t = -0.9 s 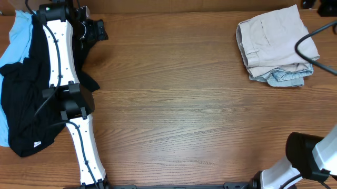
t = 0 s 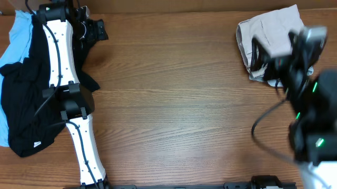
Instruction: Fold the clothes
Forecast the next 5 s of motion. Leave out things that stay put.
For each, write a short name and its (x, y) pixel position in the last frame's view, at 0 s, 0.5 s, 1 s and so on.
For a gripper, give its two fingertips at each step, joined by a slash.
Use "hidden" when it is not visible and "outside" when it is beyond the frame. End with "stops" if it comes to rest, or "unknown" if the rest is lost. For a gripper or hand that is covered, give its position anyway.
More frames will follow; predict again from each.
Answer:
robot's left gripper: (87, 45)/(108, 37) (87, 45)/(108, 37) (87, 45)/(108, 37) (87, 45)/(108, 37) (87, 49)/(108, 41) (74, 32)/(103, 26) (85, 29)/(116, 27) (80, 45)/(117, 46) (69, 77)/(104, 72) (91, 94)/(119, 92) (89, 108)/(116, 105)
robot's right gripper: (252, 43)/(287, 38) (241, 99)/(268, 95) (235, 109)/(259, 107) (237, 108)/(262, 105) stops

